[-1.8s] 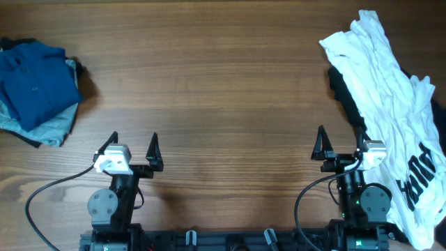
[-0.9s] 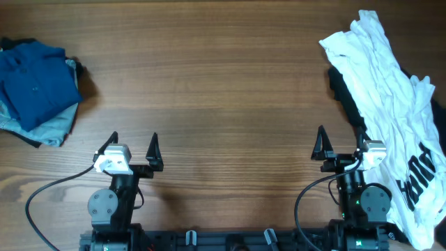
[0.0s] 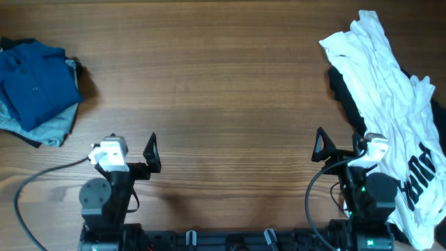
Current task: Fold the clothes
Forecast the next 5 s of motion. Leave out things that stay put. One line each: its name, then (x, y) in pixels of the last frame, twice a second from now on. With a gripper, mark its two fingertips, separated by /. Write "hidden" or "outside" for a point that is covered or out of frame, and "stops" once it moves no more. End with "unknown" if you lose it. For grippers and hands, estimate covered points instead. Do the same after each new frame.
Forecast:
white Puma T-shirt: (395, 122) (392, 121) (389, 120) (387, 117) (360, 115) (328, 115) (304, 112) (263, 100) (211, 88) (209, 89) (208, 92)
black garment: (399, 139) (399, 139) (399, 139) (399, 139) (397, 142) (395, 145) (392, 146) (387, 146) (382, 146) stops
robot's left gripper: (116, 135)/(154, 135) (119, 124)/(156, 121) (121, 124)/(157, 121) (121, 124)/(157, 121) (122, 122)/(158, 119) (129, 115)/(164, 112) (195, 122)/(218, 123) (95, 63)/(109, 56) (174, 135)/(200, 122) (185, 156)/(185, 156) (133, 169)/(153, 141)
robot's right gripper: (320, 129)/(353, 134) (331, 132)/(362, 150) (346, 149)/(361, 167) (353, 155)/(353, 155) (252, 120)/(252, 120) (265, 93)/(298, 94) (309, 95)/(343, 106) (309, 95)/(343, 107) (309, 98)/(343, 110) stops

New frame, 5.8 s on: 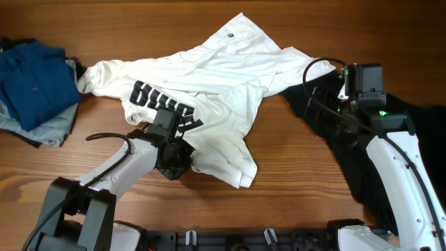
white Puma T-shirt: (207, 96) (204, 96) (201, 97) (199, 98) (199, 98) (200, 99) (207, 100) (224, 92) (229, 98) (220, 10) (224, 36)
black garment: (382, 146) (390, 153) (398, 159) (404, 163) stops
robot's left gripper: (189, 165)/(190, 164) (120, 167)/(120, 167) (108, 169)/(108, 169) (108, 169)/(108, 169) (108, 169)/(108, 169) (108, 169)/(108, 169) (109, 154)/(109, 154) (59, 73)/(59, 73) (111, 13)/(111, 13) outside (122, 59)/(122, 59)
robot's right gripper: (311, 102)/(345, 113) (306, 114)/(306, 114) (323, 93)/(324, 93) (343, 84)/(358, 93) (306, 95)/(326, 100) (321, 113)/(322, 114) (343, 98)/(343, 98) (410, 49)/(411, 49) (358, 13)/(359, 13) outside (358, 51)/(358, 51)

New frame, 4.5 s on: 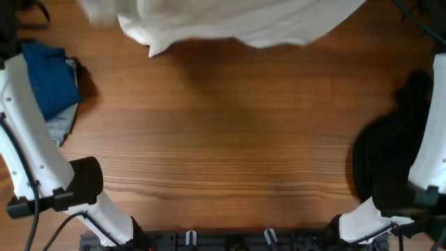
white Puma T-shirt: (220, 10) (224, 36) (232, 65) (233, 68) (229, 37) (229, 60) (230, 83) (228, 90) (225, 96) (224, 95) (224, 89)
robot's left gripper: outside (122, 59)/(122, 59) (77, 21)/(77, 21) outside outside (135, 92)/(135, 92) (120, 144)/(120, 144) (104, 146)/(104, 146) (147, 179)/(165, 169) (147, 177)/(158, 171) (140, 164)/(140, 164)
robot's right gripper: outside (358, 51)/(358, 51) outside outside outside (362, 90)/(362, 90) (360, 134)/(360, 135) (361, 133)/(361, 133) (358, 127)/(359, 127) stops

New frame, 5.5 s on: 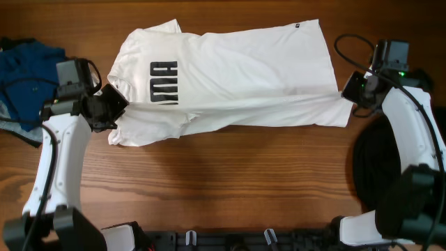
white Puma T-shirt: (223, 82) (223, 82) (223, 82) (224, 84) (227, 94) (228, 95) (228, 95) (228, 95) (228, 95) (230, 99) (231, 101)
robot's left gripper: (120, 106)/(120, 106) (121, 96)/(124, 94) (121, 115)/(128, 107) (123, 132)/(131, 125) (115, 147)/(132, 133) (171, 134)/(189, 131) (176, 114)/(176, 114) (150, 111)/(167, 106) (147, 139)/(163, 133) (144, 156)/(162, 149) (129, 126)/(155, 113)
robot's right gripper: (353, 93)/(354, 93) (342, 78)/(343, 79) (331, 108)/(337, 110) (330, 111)/(339, 115) (341, 132)/(348, 136) (338, 128)/(355, 137) (338, 128)/(355, 137) (339, 122)/(359, 133) (328, 105)/(346, 116) (327, 134)/(342, 142) (333, 108)/(353, 119)

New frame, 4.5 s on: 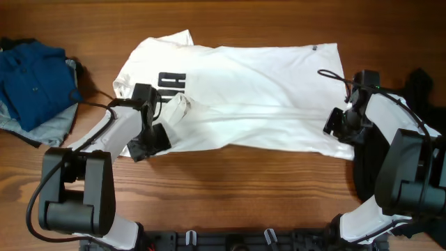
white Puma T-shirt: (230, 99) (231, 101) (231, 101) (231, 101) (232, 101) (233, 102) (234, 103) (236, 106) (234, 118) (233, 125) (233, 125)
robot's left gripper: (144, 156)/(162, 149) (129, 126)/(155, 113) (134, 38)/(157, 31) (140, 39)/(159, 33) (151, 48)/(151, 48) (151, 53)/(151, 53) (151, 53)/(151, 53) (145, 57)/(145, 57) (140, 110)/(140, 110) (128, 129)/(143, 122) (159, 104)/(172, 98)
robot's right gripper: (327, 134)/(342, 142) (333, 108)/(353, 119) (333, 94)/(357, 104) (333, 95)/(356, 106) (332, 96)/(354, 106) (330, 38)/(351, 46) (331, 49)/(331, 49) (357, 58)/(357, 58) (362, 107)/(363, 107) (352, 126)/(363, 129) (356, 120)/(369, 125)

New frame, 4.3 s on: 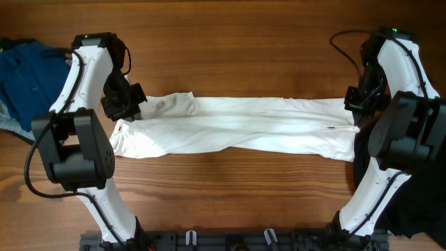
white Puma T-shirt: (233, 125) (233, 125) (233, 125) (233, 125) (233, 125) (233, 125) (233, 125) (234, 123) (235, 123) (237, 121) (215, 124)
robot's left gripper: (137, 123)/(138, 123) (131, 125)/(145, 119) (187, 100)/(202, 96) (188, 103)/(188, 103) (201, 121)/(218, 119) (146, 108)/(168, 99) (146, 104)/(169, 95) (146, 104)/(169, 95) (146, 106)/(169, 96) (130, 110)/(152, 99) (127, 110)/(149, 99)
robot's right gripper: (357, 126)/(357, 126) (353, 121)/(365, 125) (355, 119)/(368, 124) (355, 118)/(368, 124) (355, 119)/(368, 124) (346, 124)/(361, 132) (336, 132)/(353, 139) (342, 118)/(364, 124) (342, 119)/(353, 122) (358, 104)/(358, 104) (265, 104)/(265, 104)

